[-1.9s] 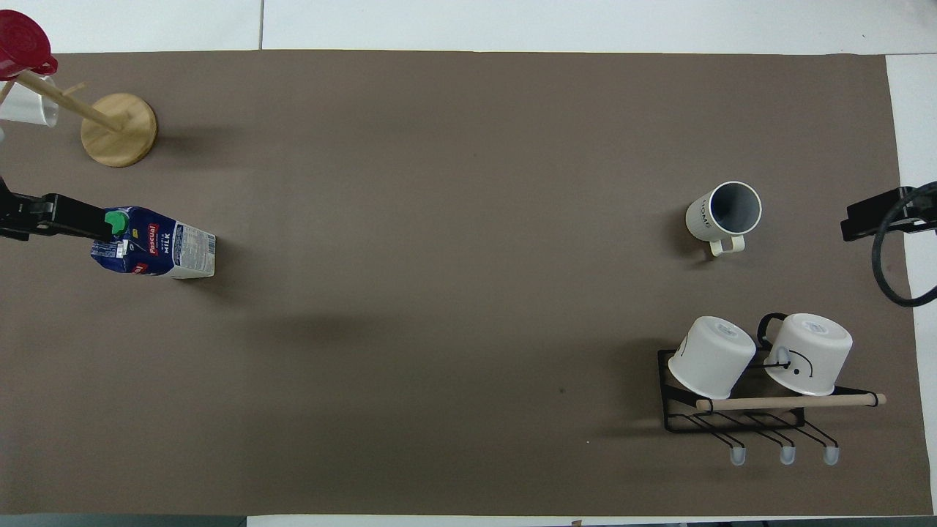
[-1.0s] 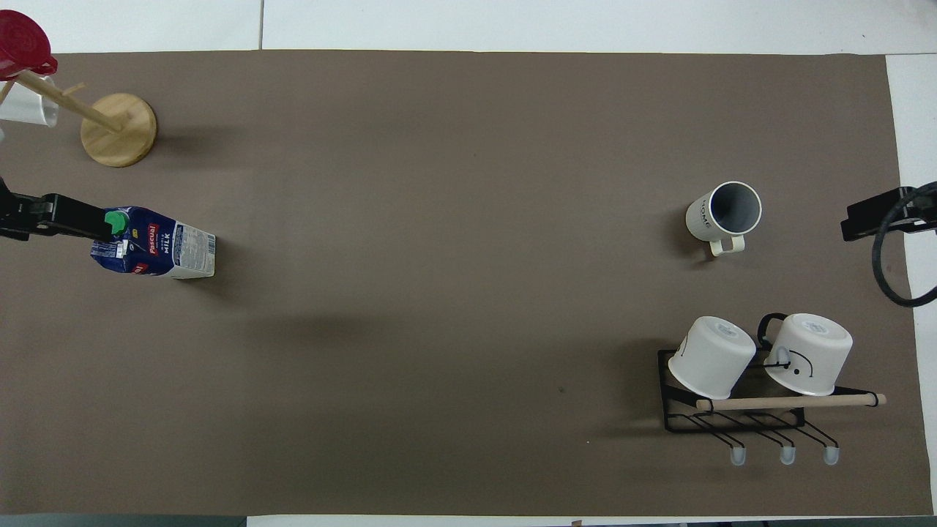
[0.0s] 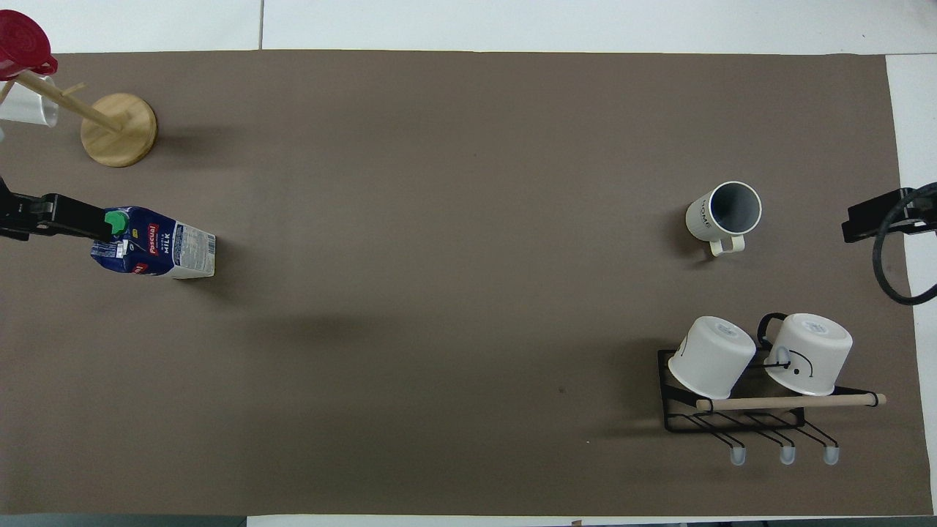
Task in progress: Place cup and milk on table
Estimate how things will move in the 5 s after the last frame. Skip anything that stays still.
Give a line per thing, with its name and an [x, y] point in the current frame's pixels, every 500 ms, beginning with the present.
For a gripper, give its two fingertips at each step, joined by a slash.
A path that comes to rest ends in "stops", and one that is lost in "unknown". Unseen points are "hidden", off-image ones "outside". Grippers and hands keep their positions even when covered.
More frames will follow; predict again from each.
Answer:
white mug with dark interior: [723, 214] [723, 214] [723, 214] [723, 214] [721, 214] [715, 200] [586, 205] [530, 217] [518, 224] stops
blue milk carton with green cap: [155, 244] [155, 244] [155, 244] [155, 244] [155, 244] [155, 244] [155, 244] [141, 235] [119, 233] [106, 229] [253, 222]
robot's left gripper: [100, 231]/[23, 231] [100, 231]/[23, 231] [100, 231]/[23, 231] [103, 221]/[31, 224] [139, 221]/[74, 228] [150, 219]/[88, 228] [149, 217]/[90, 227] [125, 205]/[94, 211] [90, 214]/[58, 220] [76, 206]/[43, 210] [233, 194]/[202, 196]
robot's right gripper: outside/[852, 231] [889, 201]/[812, 213] [833, 170]/[774, 191] [785, 179]/[734, 196] [756, 194]/[738, 202] [747, 188]/[745, 189] [611, 188]/[609, 189] [541, 216]/[539, 217] [549, 215]/[535, 219] [647, 169]/[585, 176] [819, 178]/[742, 174]

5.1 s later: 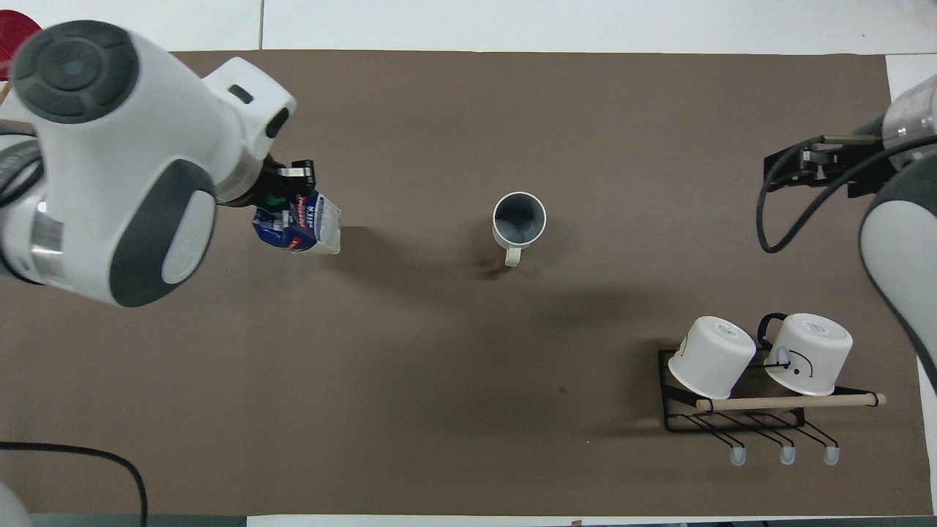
blue milk carton with green cap: [297, 220] [407, 215] [444, 217] hidden hidden [454, 217] stops
robot's left gripper: [293, 192]/[263, 196] [407, 190]/[379, 198] [452, 197]/[425, 205] [466, 200]/[440, 207] [469, 197]/[430, 207] [454, 176]/[391, 196] [297, 189]/[227, 206] [131, 194]/[57, 203] [39, 210]/outside [44, 211]/outside [64, 218]/outside
robot's right gripper: [862, 189]/[781, 185] outside/[851, 213] [933, 213]/[842, 214] [928, 223]/[838, 224] stops

